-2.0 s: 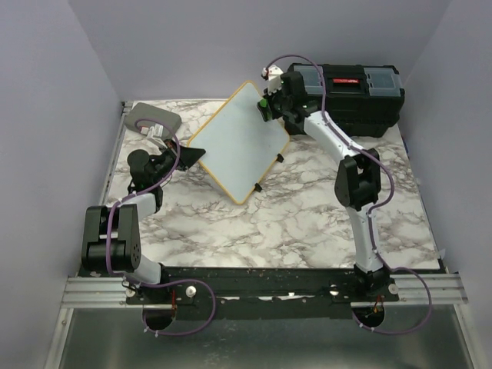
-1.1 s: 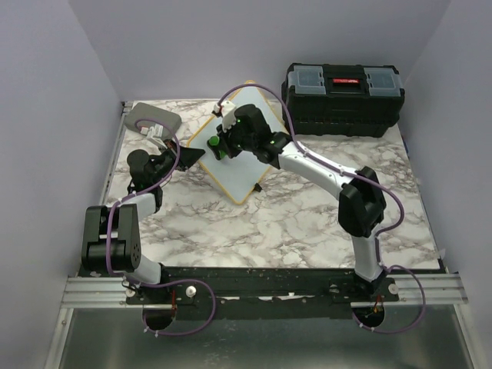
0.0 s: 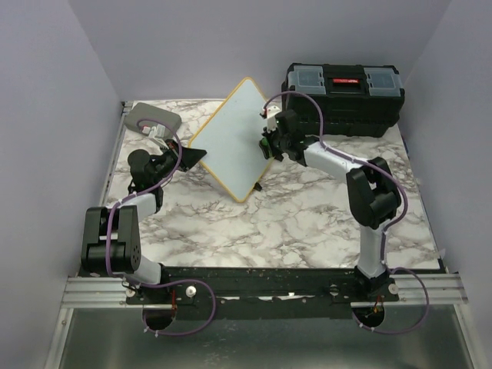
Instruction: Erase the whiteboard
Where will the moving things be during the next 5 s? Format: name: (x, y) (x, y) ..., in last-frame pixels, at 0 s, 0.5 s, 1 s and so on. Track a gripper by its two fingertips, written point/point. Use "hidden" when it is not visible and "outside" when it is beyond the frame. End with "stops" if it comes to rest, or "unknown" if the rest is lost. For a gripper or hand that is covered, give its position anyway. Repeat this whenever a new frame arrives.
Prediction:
green eraser: (265, 148) (271, 123) (257, 115) (244, 107) (236, 111) (237, 133) (237, 148) (241, 135) (274, 146) (332, 172) (343, 195)
robot's right gripper: (269, 146)/(269, 146) (273, 123)/(274, 123) (248, 122)/(248, 122) (223, 122)/(223, 121) (255, 100)/(255, 100) (261, 138)/(261, 137) (236, 150)/(237, 150) (244, 131)/(244, 131) (277, 142)/(277, 142) (341, 175)/(342, 174) (345, 192)/(346, 192)

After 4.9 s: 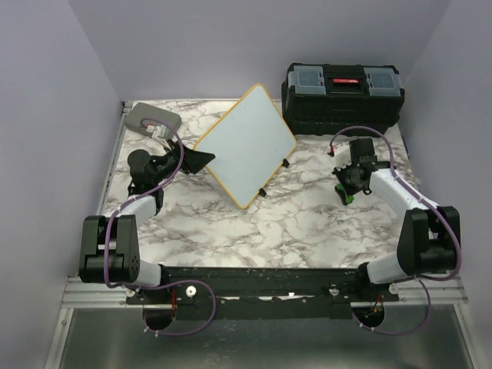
green eraser: (344, 194) (342, 198) (336, 199) (335, 200) (337, 198) (342, 196) (343, 202) (341, 203) (326, 207) (318, 206) (316, 200)
robot's left gripper: (205, 152)/(213, 154) (199, 150)/(209, 152) (191, 147)/(202, 149) (187, 146)/(198, 148) (182, 145)/(194, 146) (180, 144)/(192, 146) (181, 146)/(194, 152) (232, 170)/(239, 182) (286, 193)/(294, 204) (299, 193)/(300, 213) (310, 192)/(315, 211)
robot's right gripper: (345, 191)/(346, 191) (341, 195)/(350, 190) (338, 193)/(356, 183) (337, 202)/(357, 190) (339, 195)/(362, 183) (346, 189)/(371, 180) (347, 199)/(370, 190) (345, 195)/(367, 185) (331, 201)/(345, 184) (322, 203)/(327, 181) (319, 197)/(325, 176)

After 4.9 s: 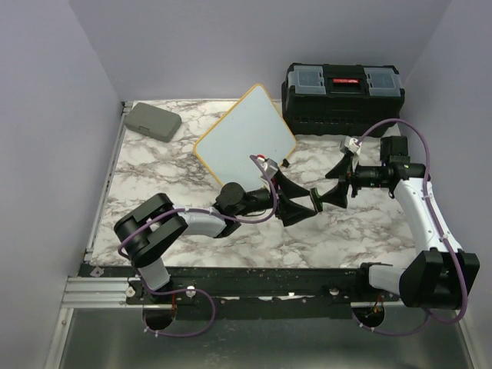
green eraser: (316, 200) (314, 201) (314, 203) (305, 194) (316, 197) (306, 220) (298, 229) (295, 228) (294, 229) (315, 212) (330, 200)
robot's left gripper: (309, 192)/(315, 211) (308, 189)/(317, 205) (317, 196)/(318, 198) (297, 186)/(298, 187) (318, 188)/(321, 191) (308, 186)/(320, 197) (278, 174)/(291, 193) (199, 159)/(224, 175) (187, 170)/(213, 185) (183, 172)/(210, 185) (178, 171)/(205, 181)
robot's right gripper: (319, 197)/(325, 176) (318, 198)/(323, 176) (318, 198)/(323, 177) (321, 201)/(324, 178) (324, 193)/(337, 176) (328, 202)/(341, 186) (315, 238)/(313, 213) (304, 242)/(291, 217) (299, 234)/(292, 219) (310, 212)/(311, 206) (327, 201)/(345, 184)

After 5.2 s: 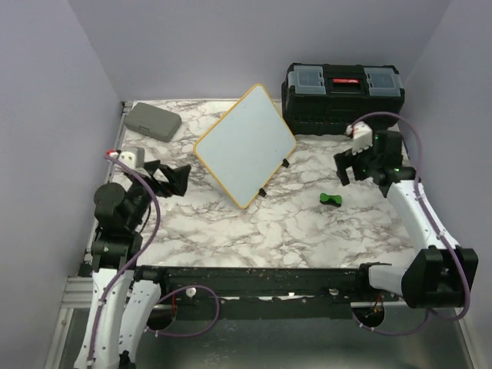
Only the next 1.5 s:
robot's left gripper: (163, 161)/(190, 166) (151, 159)/(176, 156) (151, 174)/(179, 173) (152, 178)/(179, 178)
robot's right gripper: (338, 174)/(362, 163) (363, 140)/(394, 139) (377, 131)/(409, 138) (374, 135)/(405, 143)

